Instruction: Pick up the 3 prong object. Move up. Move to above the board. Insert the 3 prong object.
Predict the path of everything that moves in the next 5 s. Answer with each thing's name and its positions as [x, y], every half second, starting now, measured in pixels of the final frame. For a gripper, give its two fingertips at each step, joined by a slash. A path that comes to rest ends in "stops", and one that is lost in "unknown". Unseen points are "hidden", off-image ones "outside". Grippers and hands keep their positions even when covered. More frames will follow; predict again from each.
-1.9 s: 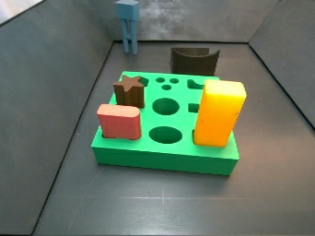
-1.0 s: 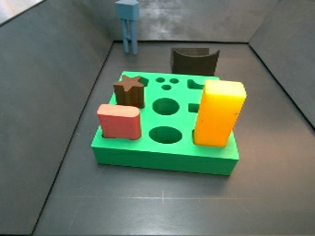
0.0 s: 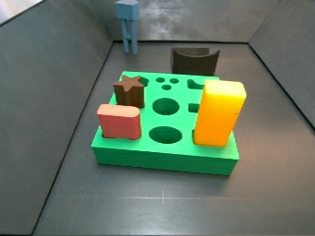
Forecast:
blue three-prong peg: [128, 25] [128, 25] [128, 25] [128, 25] [130, 24] [129, 24] [129, 19] [127, 10] [119, 3] [114, 1] [119, 1]
gripper: outside outside [143, 3]/[118, 1] [143, 17]/[120, 14] [136, 15]/[126, 13] [136, 15]/[126, 14] [135, 11]/[124, 9] outside outside outside outside

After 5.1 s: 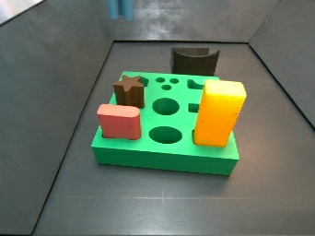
blue three-prong peg: [120, 1] [134, 2] [147, 3] [161, 4] [167, 6] [171, 11] [171, 14] [171, 14] [170, 19] [171, 28] [173, 34]
gripper: outside outside outside outside outside outside outside outside outside [173, 11]/[165, 5] [174, 23]/[166, 17]

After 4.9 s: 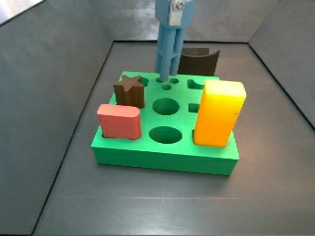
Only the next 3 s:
blue three-prong peg: [172, 34] [177, 34] [177, 39] [176, 42] [175, 42] [172, 45] [169, 49]
gripper: [173, 22]/[165, 16] [180, 23]/[172, 17] [178, 28]/[170, 22] [177, 32]/[169, 26] [174, 32]/[166, 26] [172, 31]/[164, 25] [169, 39]/[161, 32]

